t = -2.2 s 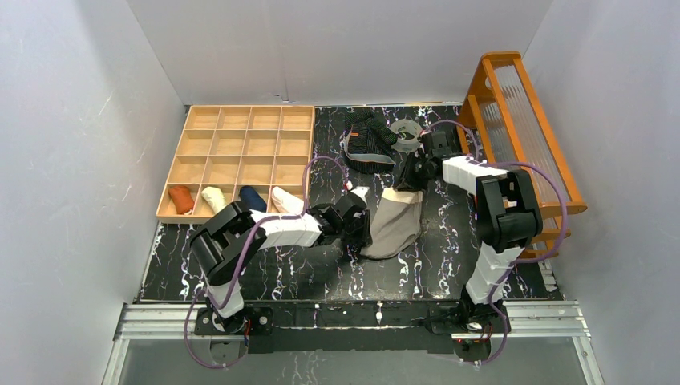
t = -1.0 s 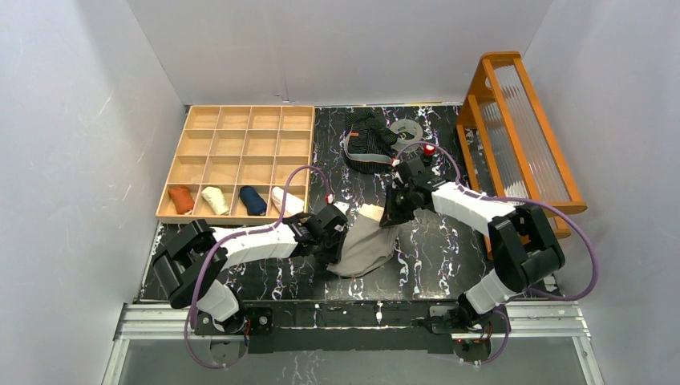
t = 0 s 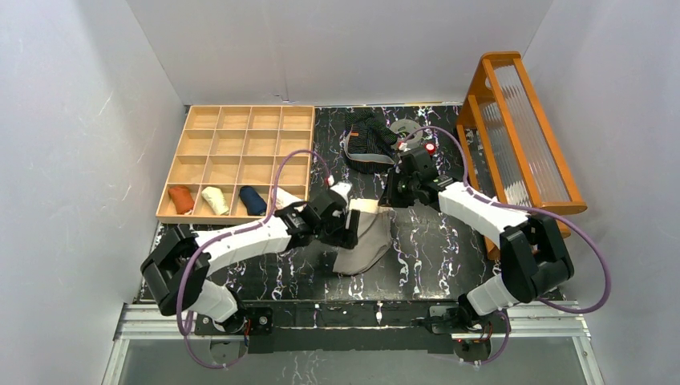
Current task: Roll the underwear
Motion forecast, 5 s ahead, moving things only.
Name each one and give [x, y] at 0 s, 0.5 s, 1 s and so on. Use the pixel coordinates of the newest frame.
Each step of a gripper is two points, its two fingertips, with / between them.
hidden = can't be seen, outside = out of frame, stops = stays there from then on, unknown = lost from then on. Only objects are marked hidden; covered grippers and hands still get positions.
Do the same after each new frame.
robot's left gripper: [336, 235]/[356, 241] [353, 196]/[369, 207] [365, 191]/[368, 209] [368, 199]/[366, 215] [365, 204]/[363, 216] [360, 210]/[360, 212] [347, 209]/[347, 210] [347, 208]/[347, 209] [346, 206]/[346, 207] [345, 201]/[347, 206] [353, 177]/[356, 183]
robot's right gripper: [380, 203]/[382, 204] [383, 210]/[384, 210] [380, 211]/[380, 211] [379, 219]/[379, 219] [378, 219]/[378, 219] [378, 218]/[378, 218] [381, 216]/[381, 216] [374, 208]/[374, 208] [363, 202]/[363, 202] stops

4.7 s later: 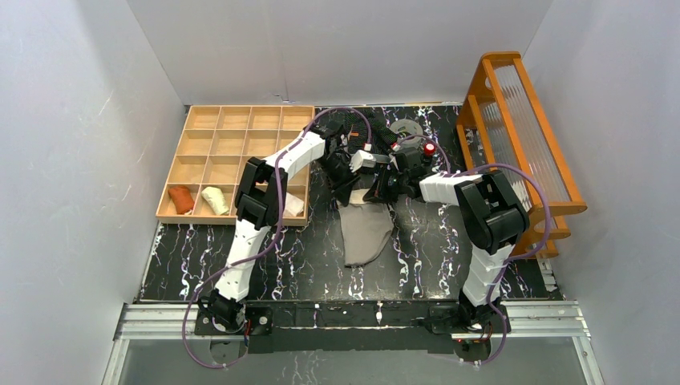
robot's left gripper: [345, 200]/[347, 205] [354, 178]/[357, 183] [359, 194]/[361, 196] [361, 192]/[363, 194] [357, 193]/[360, 197] [354, 189]/[358, 194] [352, 174]/[358, 180] [362, 238]/[366, 244] [358, 255]/[362, 260] [354, 259]/[358, 265] [351, 252]/[357, 258]
robot's right gripper: [365, 198]/[365, 198] [365, 198]/[365, 198] [366, 189]/[366, 189] [367, 203]/[367, 203] [368, 209]/[368, 209] [371, 218]/[371, 218] [368, 208]/[368, 208] [365, 203]/[365, 203] [368, 199]/[368, 199] [362, 191]/[364, 191] [370, 210]/[371, 210]

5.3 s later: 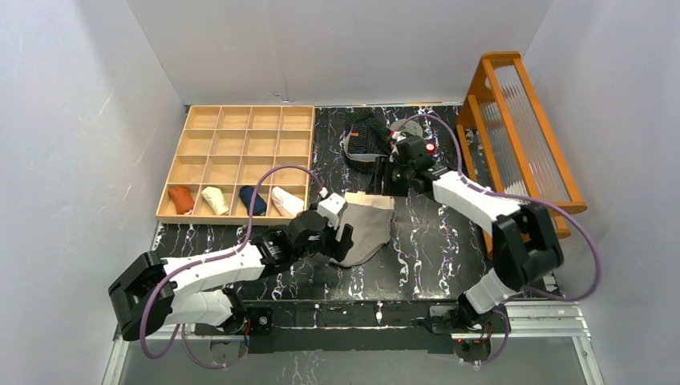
grey underwear with cream waistband: [363, 228] [363, 228] [363, 228] [367, 225] [375, 221] [377, 219] [361, 225] [349, 232] [345, 239] stops
robot's left gripper: [332, 229]/[353, 243] [316, 221]/[345, 232] [317, 224]/[346, 236] [316, 224]/[344, 236] [316, 224]/[345, 236] [309, 220]/[339, 227] [295, 218]/[325, 214] [281, 224]/[306, 214] [298, 233]/[317, 226] [312, 235]/[323, 231] [320, 228]/[324, 226]
robot's right gripper: [367, 192]/[383, 194] [383, 217]/[398, 223] [386, 221]/[393, 224] [387, 222]/[387, 222] [399, 206]/[399, 206] [393, 201]/[393, 201] [370, 205]/[370, 205] [353, 211]/[353, 211] [358, 219]/[358, 219] [350, 216]/[350, 216] [343, 213]/[343, 213]

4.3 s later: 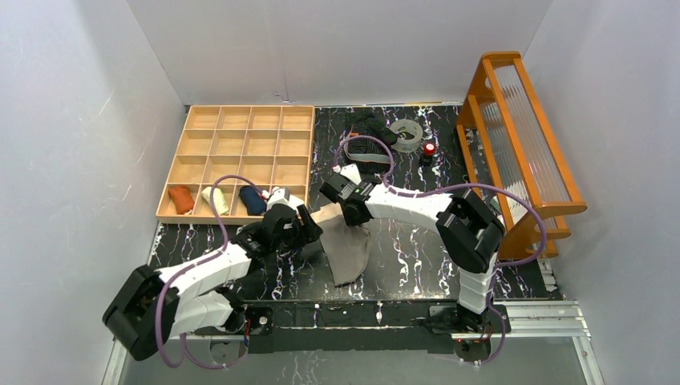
robot's left gripper: [305, 235]/[321, 229] [314, 233]/[323, 230] [320, 228]/[325, 226] [320, 228]/[325, 226] [316, 230]/[322, 227] [312, 228]/[325, 222] [322, 225]/[334, 221] [323, 221]/[328, 220] stops
robot's right gripper: [359, 219]/[359, 219] [350, 217]/[350, 217] [339, 215]/[339, 215] [330, 227]/[330, 227] [332, 234]/[332, 234] [334, 233]/[334, 233] [333, 233]/[335, 233] [329, 230]/[336, 230] [341, 209]/[352, 208] [356, 203]/[370, 206] [356, 211]/[361, 212]

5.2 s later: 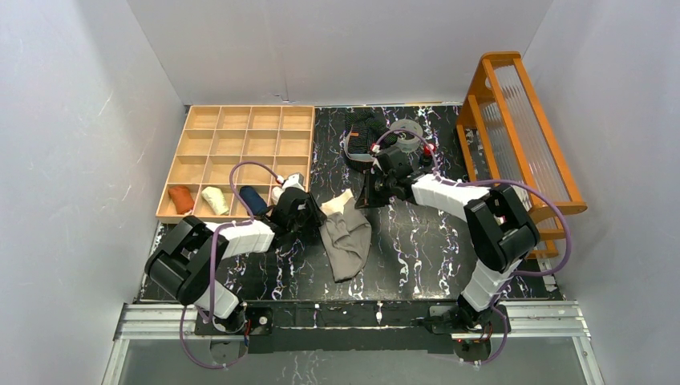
grey underwear with cream waistband: [345, 234] [342, 240] [340, 243] [339, 245] [339, 246] [339, 245] [338, 244] [337, 241] stops
robot's left gripper: [320, 217]/[325, 216] [320, 217]/[326, 215] [321, 216]/[326, 214] [310, 210]/[318, 206] [305, 212]/[317, 207] [316, 221]/[324, 218] [323, 212]/[326, 211] [325, 208]/[328, 207] [327, 209]/[330, 208] [328, 207]/[340, 204] [324, 212]/[339, 209]
robot's right gripper: [356, 206]/[356, 206] [341, 214]/[341, 214] [333, 221]/[333, 221] [328, 228]/[328, 228] [326, 229]/[326, 229] [328, 229]/[328, 229] [327, 228]/[327, 228] [321, 229]/[325, 227] [339, 229]/[339, 229] [333, 239]/[333, 239] [339, 242]/[339, 242]

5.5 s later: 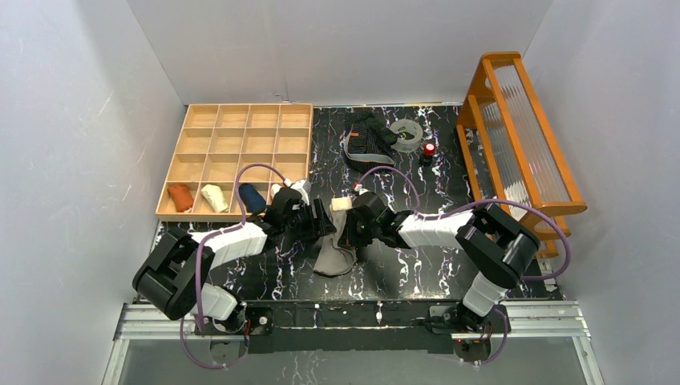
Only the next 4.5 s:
grey underwear with cream waistband: [336, 239] [338, 240] [347, 241] [354, 244] [351, 249] [349, 250] [354, 245] [354, 243] [355, 240] [357, 237]
robot's left gripper: [321, 232]/[336, 229] [328, 239]/[335, 238] [332, 240]/[334, 240] [354, 240]/[356, 241] [345, 246]/[347, 247] [345, 239]/[346, 240] [351, 239]/[352, 240] [350, 233]/[351, 235] [343, 221]/[351, 231] [343, 241]/[353, 251]
robot's right gripper: [339, 243]/[339, 243] [336, 241]/[336, 241] [349, 215]/[350, 215] [349, 211]/[351, 211] [359, 209]/[360, 209] [377, 225]/[378, 224] [391, 213]/[399, 214] [376, 228]/[376, 229] [378, 229]/[378, 229] [383, 228]/[383, 228]

